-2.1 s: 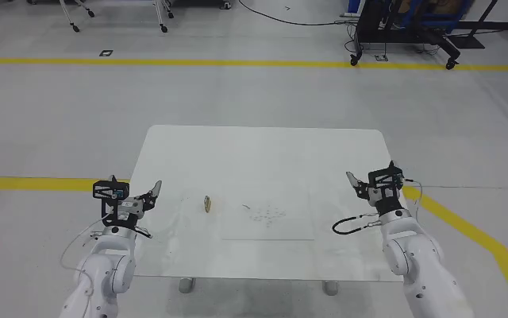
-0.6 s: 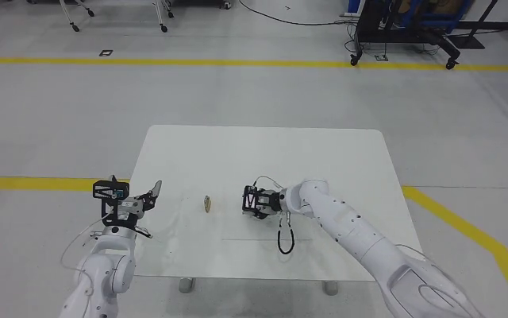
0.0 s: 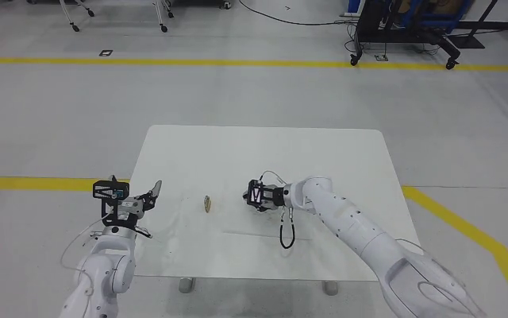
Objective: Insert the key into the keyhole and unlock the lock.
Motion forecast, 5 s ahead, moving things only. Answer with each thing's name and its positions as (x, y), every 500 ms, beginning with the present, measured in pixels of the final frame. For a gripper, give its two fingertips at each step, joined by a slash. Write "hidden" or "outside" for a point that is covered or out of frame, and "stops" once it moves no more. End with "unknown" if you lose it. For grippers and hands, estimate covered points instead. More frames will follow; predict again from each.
small metal key: hidden hidden hidden (259, 181) (257, 182) (254, 183) (241, 183) (230, 185) (224, 188) stops
robot's left gripper: (114, 177)/(166, 183) (115, 177)/(166, 183) (140, 180)/(187, 192) (183, 189)/(211, 215) (198, 188)/(207, 221) (200, 189)/(208, 221) (212, 185)/(190, 200) (220, 188)/(217, 202) (224, 189)/(224, 195) (221, 188)/(221, 188) (219, 187)/(219, 187)
robot's right gripper: (243, 199)/(243, 199) (245, 194)/(245, 193) (258, 177)/(258, 177) (260, 178)/(260, 178) (263, 174)/(263, 174) (262, 175)/(262, 174) (243, 173)/(243, 173) (232, 176)/(232, 176) (226, 180)/(226, 180) (225, 181)/(225, 181) (230, 193)/(228, 174)

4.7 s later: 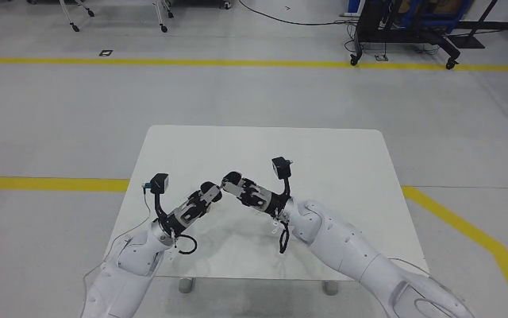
small metal key: (221, 187) (229, 190) (240, 211) (245, 213) (251, 204) (257, 194) (262, 187) (262, 187) (262, 187) (261, 186) (258, 185)
brass padlock: (207, 204) hidden (207, 204) (207, 204) (207, 204) (207, 204) (208, 204) (211, 202) (215, 201) (217, 199) (217, 196)
robot's left gripper: (219, 187)/(219, 187) (226, 193)/(226, 193) (237, 213)/(237, 214) (242, 216)/(242, 216) (239, 211)/(240, 213) (183, 181)/(216, 204) (191, 186)/(227, 200) (197, 190)/(223, 199) (208, 199)/(211, 200) (216, 189)/(216, 189) (223, 188)/(223, 188)
robot's right gripper: (225, 184)/(224, 177) (230, 204)/(232, 179) (249, 220)/(249, 196) (245, 218)/(245, 210) (243, 213)/(243, 213) (259, 196)/(259, 195) (265, 187)/(265, 186) (265, 186)/(265, 186) (265, 186)/(265, 186) (265, 186)/(265, 186) (259, 188)/(259, 188)

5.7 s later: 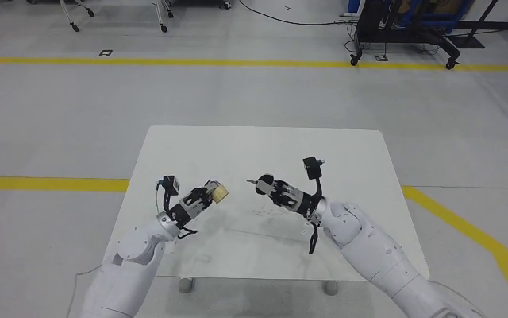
small metal key: (253, 182) (251, 186) (248, 189) (246, 187) (244, 185) (242, 182) (242, 178) (241, 174) (243, 178) (244, 181) (245, 184)
brass padlock: (217, 191) (223, 181) (229, 171) (231, 173) (233, 174) (235, 175) (234, 172) (233, 169) (236, 171) (238, 174) (239, 176)
robot's left gripper: (220, 182)/(220, 182) (233, 169)/(233, 168) (231, 165)/(231, 165) (233, 166)/(233, 166) (234, 167)/(234, 167) (237, 169)/(237, 169) (234, 165)/(234, 165) (235, 161)/(234, 161) (239, 165)/(239, 165) stops
robot's right gripper: (256, 181)/(256, 181) (263, 180)/(263, 180) (250, 188)/(250, 188) (249, 183)/(249, 183) (246, 180)/(246, 180) (244, 179)/(244, 179) (242, 173)/(249, 184) (252, 177)/(243, 199) (247, 180)/(242, 189) (248, 180)/(246, 184) (244, 184)/(243, 184)

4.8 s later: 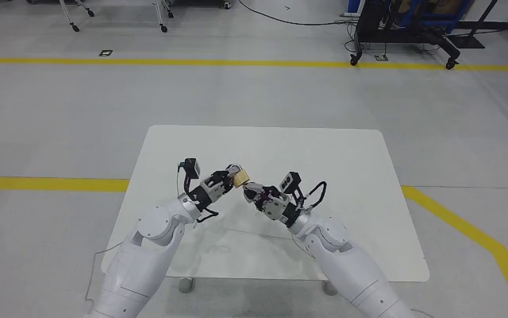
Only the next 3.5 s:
small metal key: (245, 184) (245, 184) (245, 185) (247, 192) (254, 201) (261, 206) (259, 207) (255, 207)
brass padlock: (239, 176) (238, 176) (237, 176) (241, 181) (248, 193) (255, 199) (253, 199) (250, 198)
robot's left gripper: (242, 168)/(242, 167) (242, 165)/(242, 165) (239, 163)/(239, 163) (239, 167)/(239, 167) (246, 183)/(246, 183) (249, 192)/(255, 187) (250, 191)/(257, 180) (227, 169)/(229, 155)
robot's right gripper: (245, 183)/(245, 183) (246, 183)/(246, 184) (249, 182)/(247, 185) (306, 164)/(272, 187) (344, 162)/(305, 178) (344, 162)/(305, 178) (344, 162)/(305, 178) (401, 147)/(347, 154)

